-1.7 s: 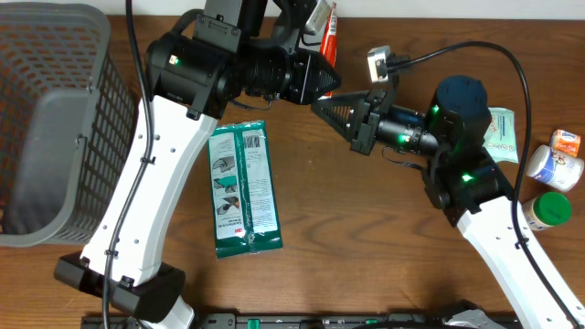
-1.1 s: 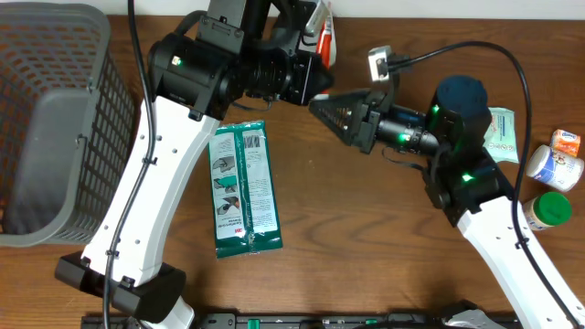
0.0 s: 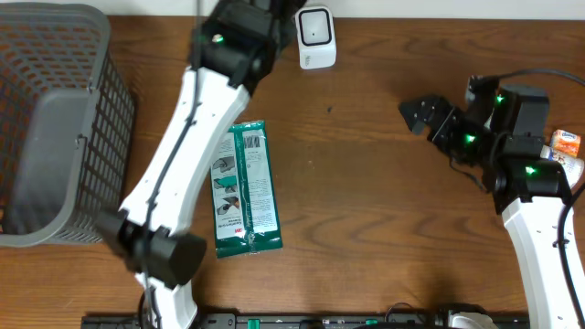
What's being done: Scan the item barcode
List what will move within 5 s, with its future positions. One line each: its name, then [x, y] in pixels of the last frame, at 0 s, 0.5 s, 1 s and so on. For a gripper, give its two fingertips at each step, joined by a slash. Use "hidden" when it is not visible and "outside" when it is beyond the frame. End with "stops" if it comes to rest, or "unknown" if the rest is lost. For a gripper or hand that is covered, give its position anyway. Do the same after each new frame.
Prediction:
red stick sachet: hidden hidden hidden [292, 29] hidden hidden [355, 80] [429, 138] [484, 182] hidden hidden
robot's left gripper: [260, 4]/[262, 5] outside [282, 21]/[282, 22] [282, 28]/[282, 29] [282, 28]/[282, 30] [290, 41]/[291, 42] [342, 98]/[344, 98] [452, 133]/[456, 134] [467, 174]/[493, 188] [376, 115]/[410, 124] [215, 105]/[217, 104]
robot's right gripper: [403, 106]/[431, 128] [414, 131]/[447, 159] [414, 132]/[447, 159] [414, 132]/[447, 159] [414, 132]/[447, 159] [415, 132]/[448, 159] [417, 134]/[450, 161] [493, 120]/[534, 154] [490, 125]/[530, 159] [497, 130]/[542, 162] [455, 137]/[493, 157]

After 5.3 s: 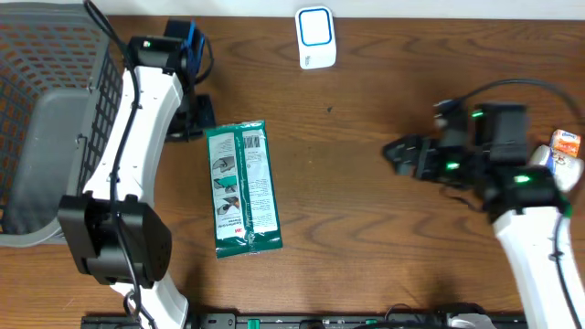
green 3M glove packet: [244, 188] [244, 188] [244, 188] [268, 184] [277, 183] [287, 186] [292, 181] [289, 163] [295, 154] [292, 153] [286, 149]
robot's left gripper: [190, 137]/[192, 136] [202, 171]/[203, 171] [206, 190]/[209, 189] [224, 187]/[228, 186] [244, 185]/[249, 184] [246, 185]/[251, 184] [218, 137]/[231, 135] [238, 152]/[258, 155] [270, 153]/[282, 163] [268, 137]/[279, 151] [273, 140]/[280, 154]
robot's right gripper: [386, 150]/[418, 156] [325, 176]/[357, 174] [300, 180]/[329, 178] [285, 186]/[309, 185] [267, 198]/[283, 195] [281, 205]/[281, 205] [297, 198]/[297, 198] [298, 189]/[298, 189] [308, 179]/[308, 179] [307, 180]/[307, 180] [299, 177]/[299, 177]

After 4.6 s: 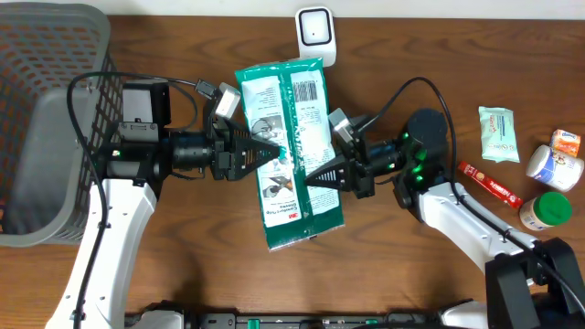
green 3M glove packet: [291, 154] [285, 148] [278, 142] [272, 136] [281, 105] [289, 75] [297, 44] [283, 44] [273, 50] [279, 48] [284, 46]
robot's left gripper: [269, 138]/[279, 151] [273, 140]/[280, 153] [274, 139]/[278, 147] [275, 138]/[276, 138] [262, 130]/[264, 131] [267, 87]/[268, 89] [289, 43]/[290, 44] [277, 42]/[278, 43] [275, 47]/[275, 48] [282, 56]/[282, 57] [288, 50]/[288, 51]
robot's right gripper: [305, 181]/[305, 181] [298, 175]/[298, 175] [287, 172]/[287, 172] [299, 172]/[296, 143] [351, 136]/[355, 129] [373, 129]/[377, 130] stops

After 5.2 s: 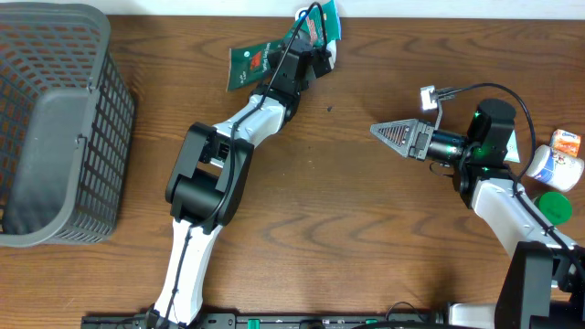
green 3M glove packet: [285, 48] [289, 52] [292, 56] [358, 87] [440, 154] [453, 172] [450, 178] [446, 183] stops
robot's left gripper: [289, 52]/[289, 53] [289, 50]/[289, 52] [296, 34]/[298, 35] [363, 86]/[364, 86] [444, 155]/[446, 156] [438, 151]/[465, 166] [372, 105]/[409, 119] [283, 101]/[322, 110] [150, 76]/[198, 66] [141, 86]/[188, 74] [141, 86]/[188, 74]
robot's right gripper: [373, 128]/[377, 130] [373, 128]/[377, 130] [374, 127]/[377, 128] [462, 89]/[458, 78] [511, 83]/[503, 83] [511, 83]/[503, 83] [513, 78]/[500, 86] [477, 95]/[473, 123] [430, 138]/[471, 154] [419, 143]/[466, 149] [419, 143]/[466, 149]

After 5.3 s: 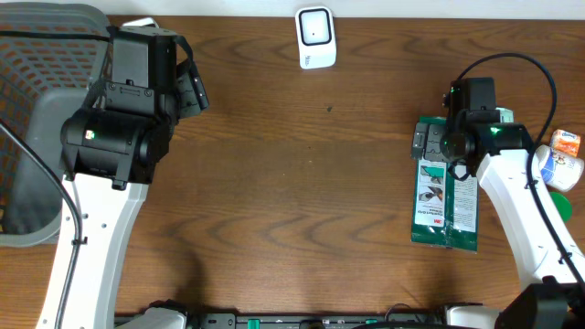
robot's left gripper: [141, 86]/[188, 74] [141, 86]/[188, 74] [141, 86]/[188, 74] [141, 86]/[188, 74] [141, 86]/[188, 74] [141, 86]/[188, 74] [141, 86]/[188, 74] [141, 86]/[188, 74] [141, 86]/[188, 74] [105, 96]/[159, 80] [28, 171]/[84, 145]
robot's right gripper: [420, 143]/[467, 149] [467, 122]/[528, 133] [515, 227]/[583, 234] [492, 210]/[554, 216] [489, 177]/[552, 182] [441, 175]/[499, 175] [423, 188]/[473, 186] stops

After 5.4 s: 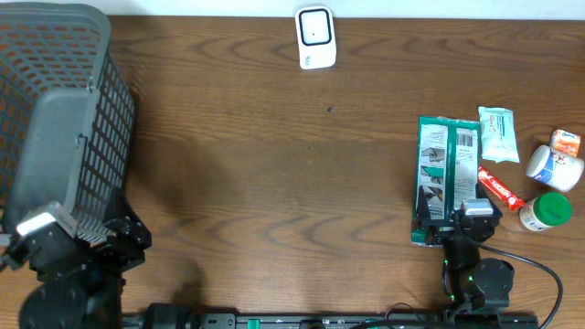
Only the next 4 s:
robot's left gripper: [72, 206]/[119, 184] [80, 186]/[124, 176] [116, 173]/[156, 169] [137, 177]/[172, 171] [157, 188]/[194, 184] [164, 183]/[204, 187] [162, 184]/[202, 187] [157, 186]/[197, 186] [157, 186]/[197, 186]

